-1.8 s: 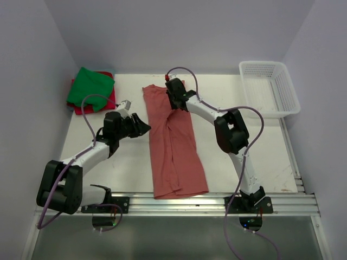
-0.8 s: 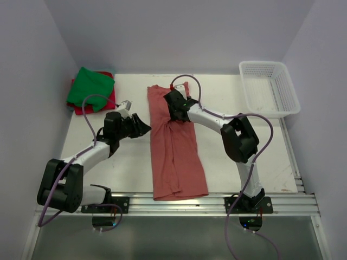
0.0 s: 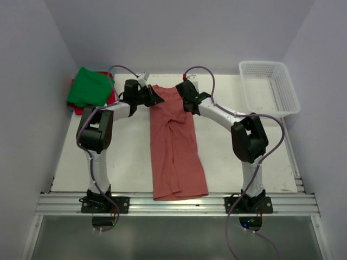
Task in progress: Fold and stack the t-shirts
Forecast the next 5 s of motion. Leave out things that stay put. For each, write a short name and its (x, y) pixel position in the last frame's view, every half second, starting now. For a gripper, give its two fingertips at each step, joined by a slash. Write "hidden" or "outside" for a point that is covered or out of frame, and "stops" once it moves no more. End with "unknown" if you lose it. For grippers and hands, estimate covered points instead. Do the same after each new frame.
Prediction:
salmon-pink t-shirt: (175, 143) (175, 138) (174, 136) (173, 138) (173, 138) (173, 138) (173, 138) (173, 136) (171, 128) (170, 119) (168, 112)
robot's left gripper: (164, 100)/(164, 100) (166, 105)/(166, 105) (165, 100)/(167, 98) (148, 114)/(158, 114) (146, 171)/(158, 168) (150, 186)/(160, 184) (156, 188)/(161, 187) (158, 186)/(160, 186) (157, 169)/(157, 169) (151, 145)/(151, 145) (152, 113)/(152, 113)
robot's right gripper: (192, 106)/(192, 106) (199, 114)/(199, 114) (203, 125)/(206, 125) (198, 138)/(211, 136) (196, 162)/(208, 163) (197, 176)/(206, 177) (199, 179)/(205, 180) (200, 183)/(200, 183) (195, 165)/(195, 165) (192, 137)/(192, 137) (186, 112)/(187, 112)

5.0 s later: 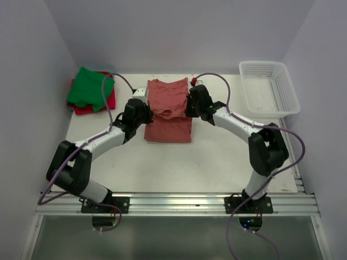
salmon-pink t-shirt: (168, 112) (168, 111) (168, 110) (168, 110) (169, 110) (168, 115) (169, 132) (167, 138) (164, 140) (163, 132) (162, 125)
robot's left gripper: (152, 113)/(152, 113) (134, 92)/(150, 89) (145, 114)/(158, 113) (141, 135)/(154, 133) (147, 133)/(158, 132) (154, 139)/(154, 139) (152, 150)/(152, 150) (148, 144)/(148, 144) (146, 130)/(146, 130) (135, 115)/(149, 110) (134, 95)/(148, 92)
robot's right gripper: (186, 112)/(187, 112) (181, 96)/(194, 97) (184, 111)/(196, 112) (186, 135)/(195, 136) (186, 136)/(190, 137) (188, 139)/(189, 139) (191, 146)/(191, 146) (196, 143)/(196, 142) (187, 125)/(187, 125) (169, 100)/(181, 99) (172, 99)/(186, 98)

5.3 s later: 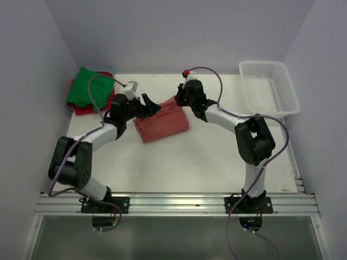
salmon-pink t-shirt: (162, 121) (161, 121) (161, 120) (160, 120) (153, 116) (150, 116) (149, 116) (155, 121) (164, 127) (171, 132) (170, 131)
robot's left gripper: (151, 108)/(160, 107) (161, 115)/(168, 115) (166, 120)/(170, 119) (161, 116)/(161, 116) (152, 113)/(152, 113) (153, 114)/(153, 114) (146, 115)/(158, 112) (144, 112)/(155, 108) (148, 120)/(158, 117) (178, 122)/(178, 122) (182, 124)/(182, 124)
robot's right gripper: (175, 98)/(175, 98) (169, 125)/(169, 125) (168, 128)/(168, 128) (167, 128)/(167, 128) (168, 129)/(168, 129) (168, 130)/(168, 130) (159, 115)/(159, 115) (159, 123)/(159, 123) (184, 140)/(184, 140) stops

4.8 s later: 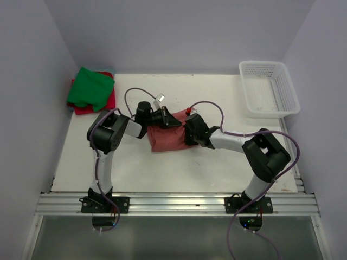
salmon-pink t-shirt: (171, 132) (170, 129) (169, 127) (169, 127) (165, 128) (158, 128) (151, 128) (156, 132) (162, 138) (166, 138) (169, 136)
robot's left gripper: (182, 123)/(182, 123) (178, 115)/(178, 115) (151, 104)/(151, 104) (172, 112)/(172, 112) (162, 127)/(162, 127) (141, 128)/(141, 128) (150, 130)/(150, 130) (154, 137)/(154, 137) (163, 145)/(163, 145) (162, 147)/(162, 147) (165, 143)/(165, 143)
robot's right gripper: (185, 141)/(185, 141) (185, 141)/(185, 141) (185, 142)/(185, 142) (185, 141)/(185, 141) (185, 142)/(185, 142) (183, 142)/(183, 142) (170, 132)/(170, 132) (160, 115)/(160, 115) (165, 117)/(165, 117) (188, 119)/(188, 119) (194, 109)/(194, 109)

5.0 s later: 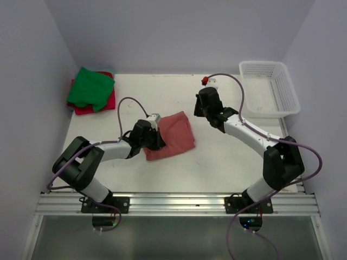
salmon-pink t-shirt: (169, 136) (168, 135) (167, 134) (167, 134) (167, 134) (167, 134) (167, 134) (169, 133) (171, 132) (172, 132) (149, 100)
robot's left gripper: (165, 143)/(165, 143) (165, 130)/(165, 130) (141, 132)/(158, 131) (135, 156)/(150, 151) (143, 151)/(152, 144) (138, 147)/(146, 139) (139, 150)/(148, 140) (148, 136)/(155, 126) (161, 131)/(165, 128) (167, 129)/(167, 129) (146, 98)/(146, 98)
robot's right gripper: (196, 108)/(196, 108) (174, 131)/(174, 131) (175, 138)/(175, 138) (175, 138)/(175, 138) (175, 138)/(175, 138) (175, 138)/(175, 138) (175, 138)/(175, 138) (175, 138)/(175, 138) (175, 138)/(175, 138) (175, 138)/(176, 138) (182, 126)/(190, 124)

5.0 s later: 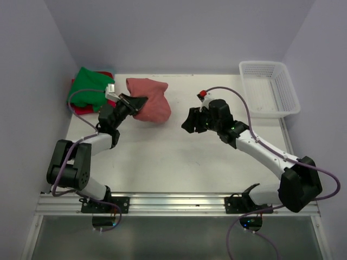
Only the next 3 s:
salmon-pink t-shirt: (149, 100) (102, 71) (87, 85) (88, 87) (88, 89) stops
robot's left gripper: (146, 98)/(146, 98) (89, 57)/(89, 57) (85, 93)/(85, 92) (79, 93)/(79, 82) (64, 96)/(69, 80) (113, 100)/(126, 98) (146, 111)/(158, 118)
robot's right gripper: (182, 126)/(190, 124) (186, 142)/(194, 140) (185, 143)/(192, 141) (185, 145)/(193, 143) (183, 146)/(191, 144) (186, 134)/(197, 130) (197, 123)/(215, 119)

